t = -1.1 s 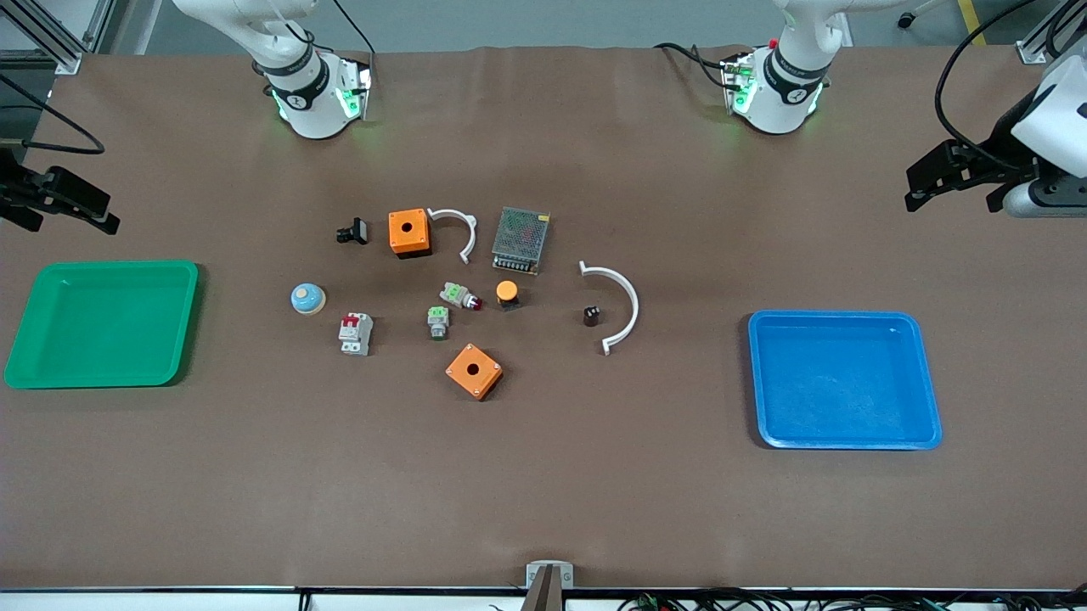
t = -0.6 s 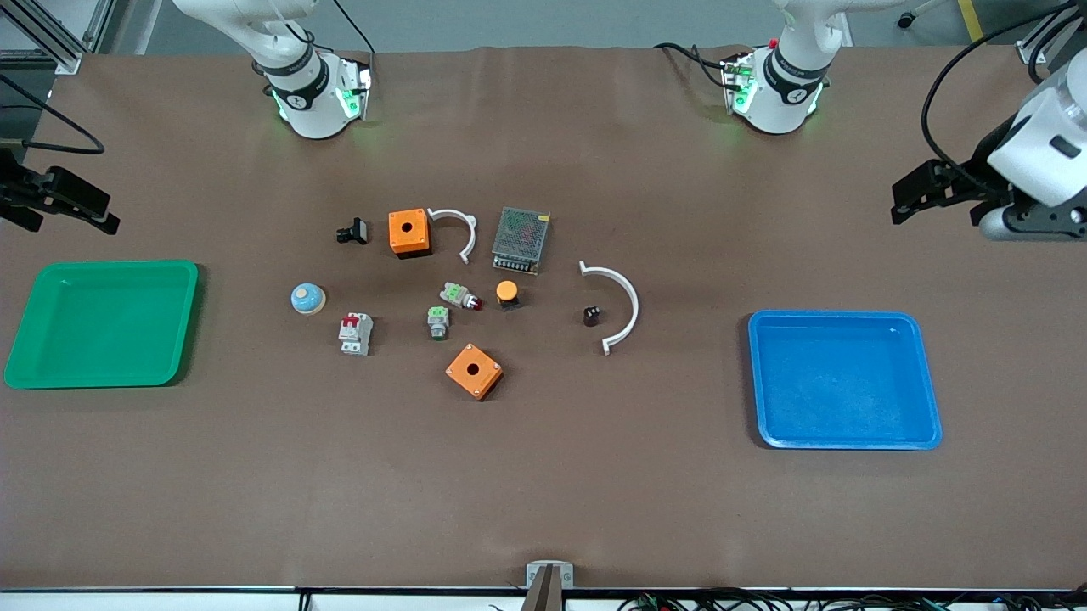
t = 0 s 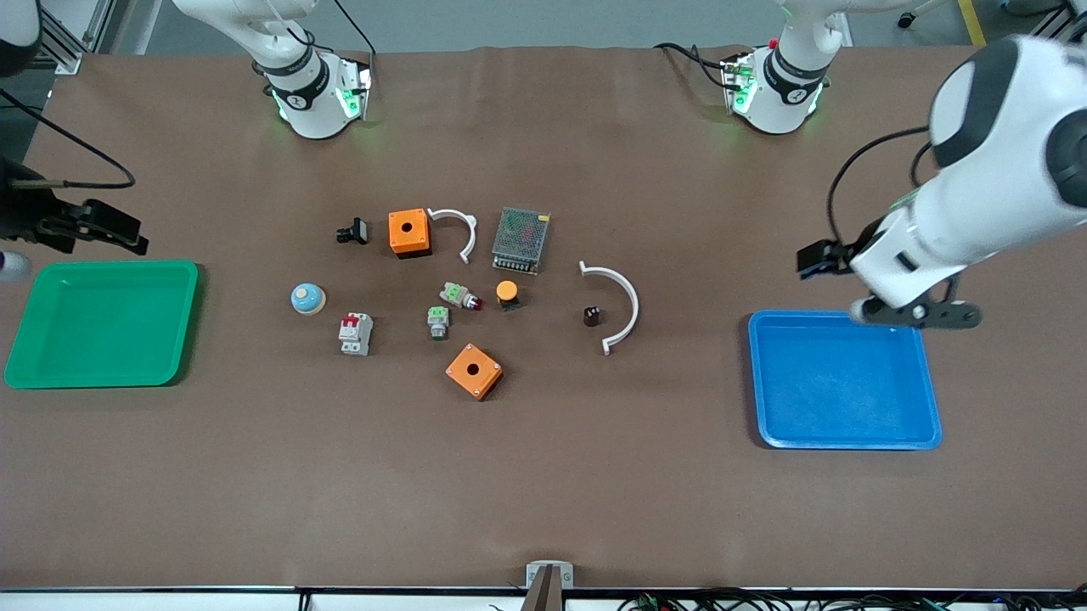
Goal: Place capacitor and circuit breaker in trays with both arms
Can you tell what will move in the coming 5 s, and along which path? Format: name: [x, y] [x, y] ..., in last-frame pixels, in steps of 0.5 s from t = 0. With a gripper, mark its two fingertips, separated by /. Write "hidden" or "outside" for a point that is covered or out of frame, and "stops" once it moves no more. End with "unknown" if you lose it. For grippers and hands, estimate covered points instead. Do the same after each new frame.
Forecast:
white circuit breaker with red switches: [355, 334] [355, 334] [355, 334] [355, 334] [355, 334] [354, 336] [350, 339] [250, 325] [111, 305] [73, 319] [77, 333]
small black capacitor: [591, 316] [591, 316] [591, 316] hidden hidden hidden hidden hidden [862, 373] stops
robot's left gripper: [802, 276]/[864, 279] [684, 320]/[735, 309] [599, 334]/[636, 314] [577, 322]/[604, 303] [579, 322]/[598, 309] [582, 330]/[595, 320] [658, 357]/[671, 346] [789, 374]/[804, 365] [853, 373]/[869, 369] [847, 379]/[862, 376] [856, 377]/[872, 376]
robot's right gripper: [78, 248]/[145, 249] [171, 277]/[234, 271] [273, 314]/[325, 311] [304, 321]/[351, 320] [323, 331]/[368, 332] [339, 328]/[373, 329] [347, 330]/[365, 331] [269, 318]/[289, 322] [97, 295]/[119, 298] [47, 309]/[70, 311] [72, 331]/[92, 332]

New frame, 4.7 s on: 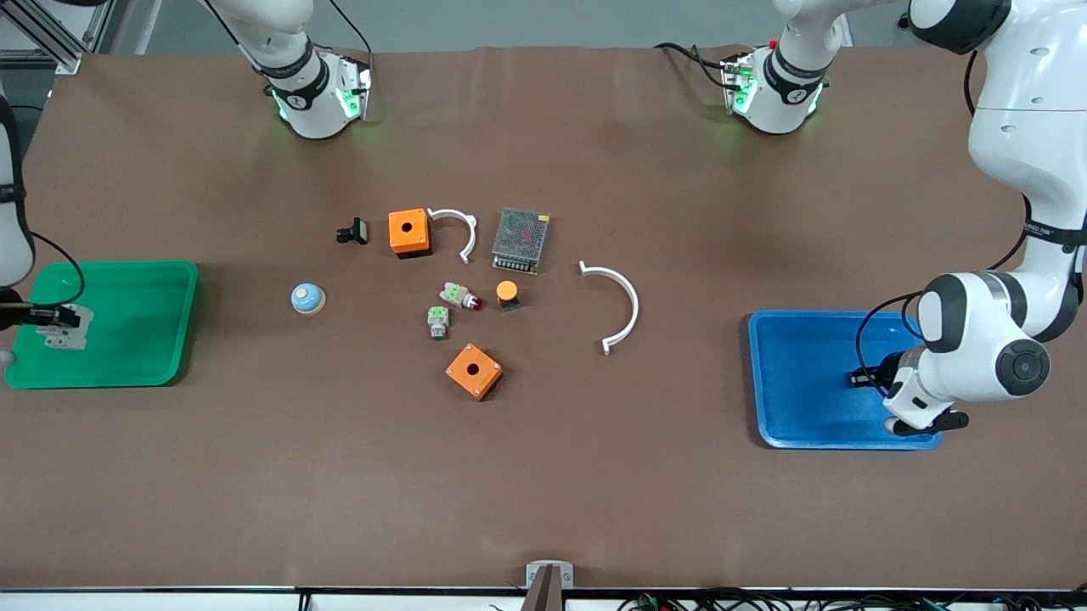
white circuit breaker with red switches: [65, 328] [85, 336] [95, 336] stops
robot's left gripper: [849, 379]/[865, 376] [854, 377]/[878, 376] [864, 379]/[912, 378] [938, 323]/[1006, 323] [958, 257]/[1035, 257] [944, 215]/[1023, 218] [935, 204]/[1009, 205] [932, 205]/[1006, 206] [930, 206]/[1004, 208] [906, 209]/[979, 213] [905, 202]/[978, 205]
robot's right gripper: [53, 320]/[75, 321] [74, 330]/[94, 331] [84, 329]/[102, 330] [67, 330]/[100, 331] outside/[58, 249] [100, 197]/[162, 204] [78, 209]/[141, 216] [62, 220]/[126, 227] [31, 226]/[96, 236] stops

